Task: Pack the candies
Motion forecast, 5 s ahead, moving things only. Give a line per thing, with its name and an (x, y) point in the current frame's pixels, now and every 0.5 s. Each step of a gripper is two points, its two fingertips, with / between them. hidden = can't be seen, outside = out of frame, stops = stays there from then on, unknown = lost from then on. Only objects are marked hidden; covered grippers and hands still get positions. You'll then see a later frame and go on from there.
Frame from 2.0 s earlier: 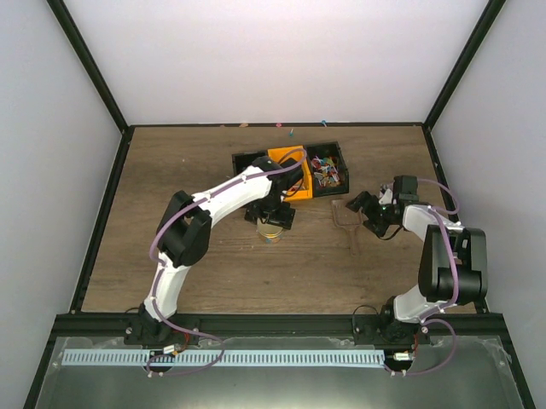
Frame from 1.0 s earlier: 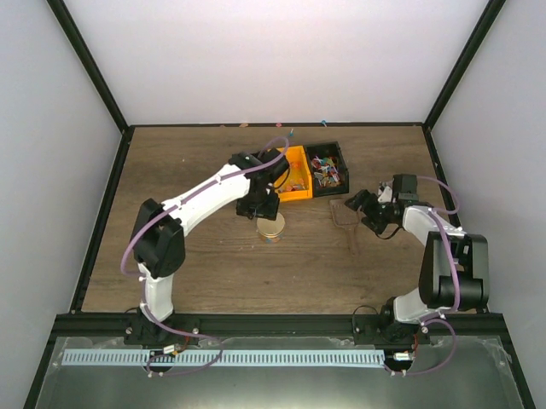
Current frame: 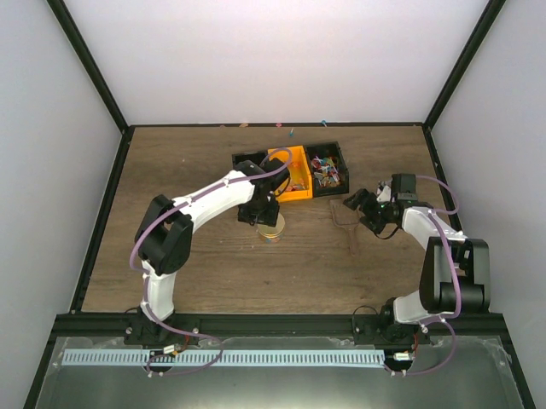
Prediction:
robot's left gripper: (251, 221)/(270, 225) (246, 218)/(267, 221) (243, 215)/(264, 217) (224, 207)/(254, 210) (223, 218)/(252, 223) (234, 230)/(259, 245) (254, 223)/(277, 240) (264, 219)/(286, 237) (264, 222)/(284, 240) (265, 223)/(282, 239) (267, 218)/(286, 234)
robot's right gripper: (344, 202)/(360, 219) (344, 202)/(360, 219) (343, 201)/(360, 218) (322, 183)/(342, 192) (321, 182)/(340, 193) (316, 187)/(336, 198) (314, 187)/(333, 198) (314, 193)/(334, 203) stops

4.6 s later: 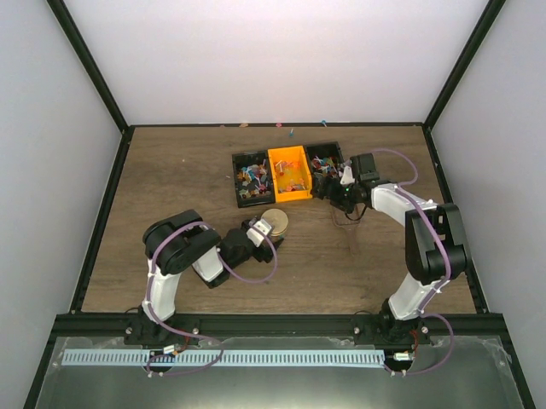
gold jar lid: (274, 221) (273, 221) (270, 230) (269, 235) stops
clear candy jar: (274, 228) (273, 228) (270, 236) (269, 241) stops
robot's left gripper: (264, 222)/(283, 239) (267, 219)/(286, 234) (263, 230)/(279, 248) (262, 234)/(278, 253) stops
robot's right gripper: (311, 192)/(331, 202) (311, 193)/(330, 203) (300, 202)/(311, 206) (277, 219)/(283, 219) (275, 224)/(278, 224) (275, 226)/(276, 225) (278, 230)/(278, 230) (283, 262)/(284, 262) (271, 216)/(276, 215) (270, 224)/(272, 223) (275, 228)/(275, 228)

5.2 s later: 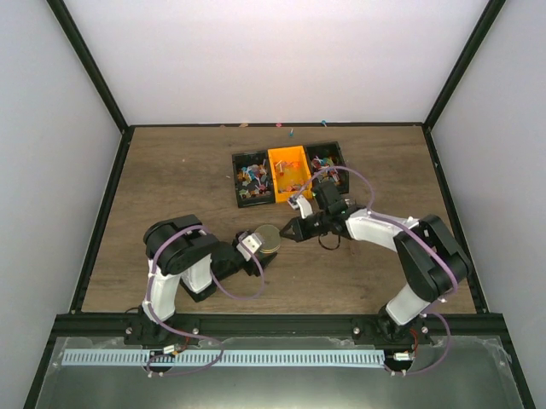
robot's right gripper: (280, 236)/(280, 236) (284, 241)/(286, 241) (268, 215)/(273, 214) (265, 223)/(268, 222) (267, 223)/(267, 223) (273, 228)/(273, 228) (280, 234)/(280, 234) (286, 239)/(286, 239) (288, 273)/(288, 273) (291, 244)/(295, 244) (282, 224)/(288, 224)

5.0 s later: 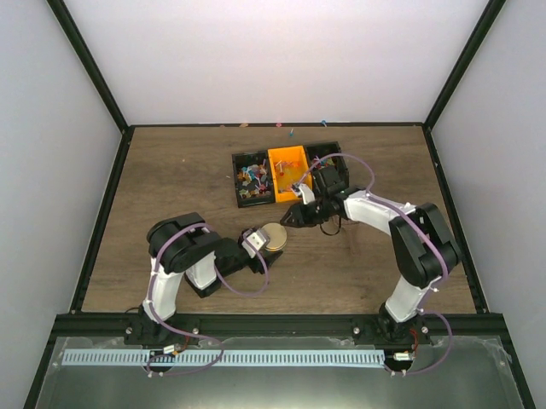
robot's right gripper: (282, 223)/(288, 223) (271, 223)/(275, 222) (276, 225)/(276, 225) (282, 232)/(282, 232) (289, 237)/(289, 237) (291, 250)/(291, 250) (291, 243)/(297, 243) (281, 214)/(286, 213) (274, 221)/(277, 220) (279, 222)/(279, 222) (286, 229)/(287, 229)

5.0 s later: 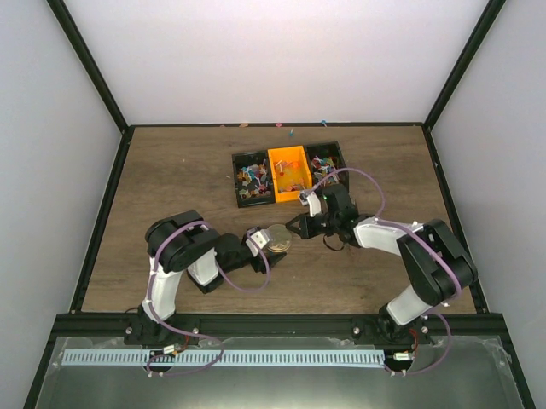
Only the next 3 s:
gold jar lid: (278, 236) (277, 236) (273, 227) (269, 226) stops
clear candy jar: (278, 242) (277, 242) (273, 234) (269, 232) stops
robot's left gripper: (271, 234)/(284, 253) (271, 234)/(284, 253) (265, 227)/(281, 244) (253, 228)/(274, 246) (230, 223)/(256, 235) (174, 187)/(205, 186) (152, 191)/(182, 188)
robot's right gripper: (287, 230)/(287, 230) (291, 236)/(291, 236) (294, 267)/(294, 267) (307, 202)/(315, 202) (342, 172)/(372, 176) (363, 186)/(394, 190) (365, 189)/(396, 192)

